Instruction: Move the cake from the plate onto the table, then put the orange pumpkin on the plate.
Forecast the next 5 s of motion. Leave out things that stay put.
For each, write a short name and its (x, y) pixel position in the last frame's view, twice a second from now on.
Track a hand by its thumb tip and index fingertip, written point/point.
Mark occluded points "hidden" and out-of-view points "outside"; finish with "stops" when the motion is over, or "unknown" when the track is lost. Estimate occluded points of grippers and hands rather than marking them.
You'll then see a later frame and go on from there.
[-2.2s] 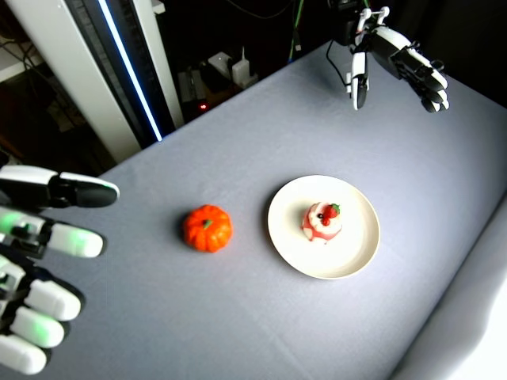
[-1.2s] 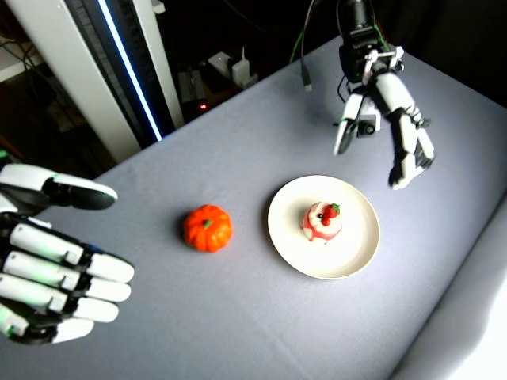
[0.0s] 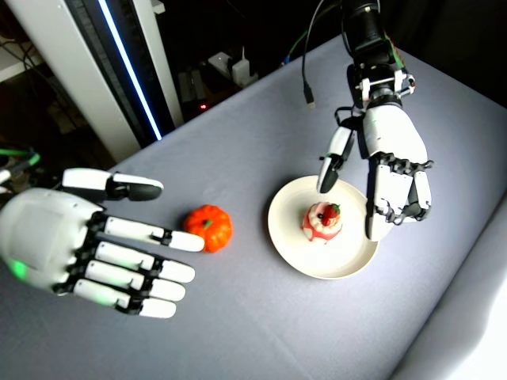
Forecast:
small strawberry cake: (322, 222) (321, 225) (321, 227) (321, 228) (322, 226) (330, 214) (356, 185) (375, 159) (366, 145) (358, 137) (352, 149)
left hand: (161, 190)/(202, 244) (144, 192)/(177, 254) (128, 194)/(152, 265) (124, 200)/(151, 265) (126, 200)/(155, 262) (128, 198)/(158, 261) (128, 201)/(158, 265) (128, 203)/(158, 268) (132, 199)/(160, 266) (134, 196)/(160, 265) (132, 198)/(157, 268)
right hand: (322, 191)/(372, 239) (323, 199)/(362, 244) (324, 207)/(351, 249) (307, 200)/(330, 252) (309, 200)/(323, 249) (325, 206)/(332, 232) (348, 173)/(363, 201) (365, 146)/(385, 173) (354, 140)/(375, 159) (345, 136)/(367, 151) (339, 147)/(359, 164)

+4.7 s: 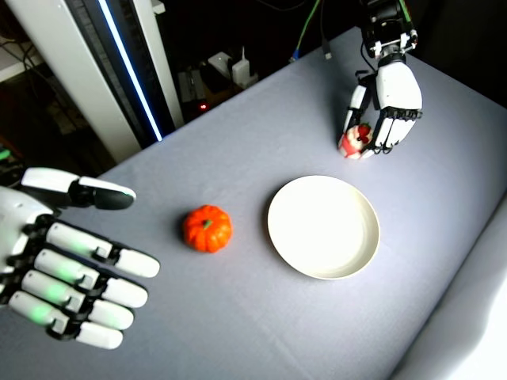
small strawberry cake: (356, 142) (349, 154) stops
left hand: (133, 199)/(158, 268) (132, 198)/(156, 268) (128, 192)/(152, 263) (131, 199)/(160, 267) (158, 211)/(219, 253) (185, 201)/(265, 212) (196, 192)/(271, 197) (192, 190)/(256, 193) (189, 195)/(247, 199) (188, 202)/(241, 208) (187, 208)/(236, 218)
right hand: (344, 140)/(364, 156) (335, 152)/(356, 169) (330, 139)/(373, 177) (360, 129)/(423, 146) (385, 107)/(436, 120) (385, 94)/(463, 103) (384, 95)/(468, 103) (382, 98)/(473, 107) (380, 99)/(474, 107) stops

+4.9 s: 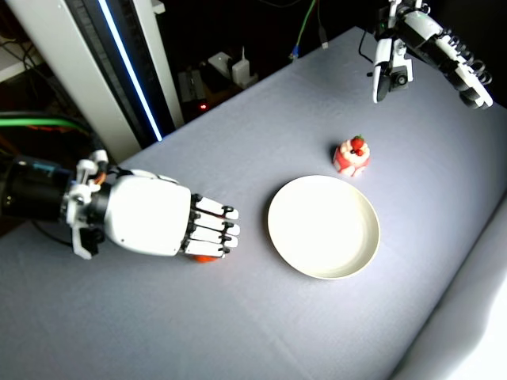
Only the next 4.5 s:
orange pumpkin: (204, 238) (202, 231) (201, 226) hidden hidden hidden hidden hidden hidden (306, 233)
left hand: (187, 207)/(236, 215) (186, 209)/(234, 226) (195, 209)/(240, 228) (218, 205)/(260, 217) (243, 201)/(284, 207) (280, 203)/(319, 206) (308, 205)/(347, 209) (301, 214)/(348, 225) (295, 199)/(385, 209) (232, 200)/(326, 226)
right hand: (377, 101)/(474, 106) (377, 101)/(464, 111) (376, 102)/(457, 114) (376, 102)/(454, 115) (376, 104)/(452, 117) (372, 111)/(452, 122) (368, 116)/(452, 126) (368, 112)/(453, 125) (369, 112)/(444, 127) (366, 109)/(446, 124)

